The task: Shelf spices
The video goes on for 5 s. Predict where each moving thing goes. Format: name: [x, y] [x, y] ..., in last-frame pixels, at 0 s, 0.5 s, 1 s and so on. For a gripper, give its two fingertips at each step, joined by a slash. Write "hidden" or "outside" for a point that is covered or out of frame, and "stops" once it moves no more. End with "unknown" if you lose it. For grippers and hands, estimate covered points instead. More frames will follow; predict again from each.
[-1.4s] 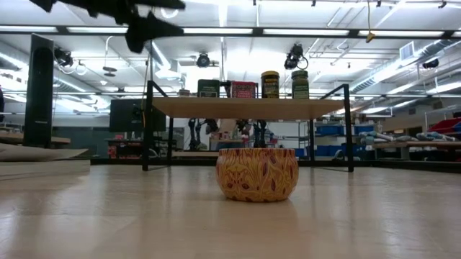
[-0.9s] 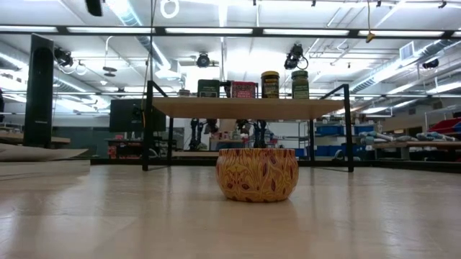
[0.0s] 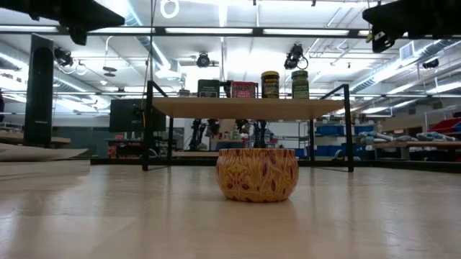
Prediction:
robot's left gripper: [124, 21]/[124, 21] [131, 39]/[131, 39] [116, 36]/[116, 36] [115, 48]/[115, 48] [118, 60]/[118, 60] [117, 65]/[117, 65] [115, 74]/[115, 74] [117, 80]/[117, 80] [115, 79]/[115, 79] stops
robot's right gripper: [363, 12]/[363, 12] [372, 16]/[372, 16] [381, 17]/[381, 17] [376, 32]/[376, 32] [370, 55]/[370, 55] [371, 62]/[371, 62] [371, 63]/[371, 63] [371, 63]/[371, 63] [371, 62]/[371, 62] [371, 55]/[370, 56] [371, 55]/[370, 55]

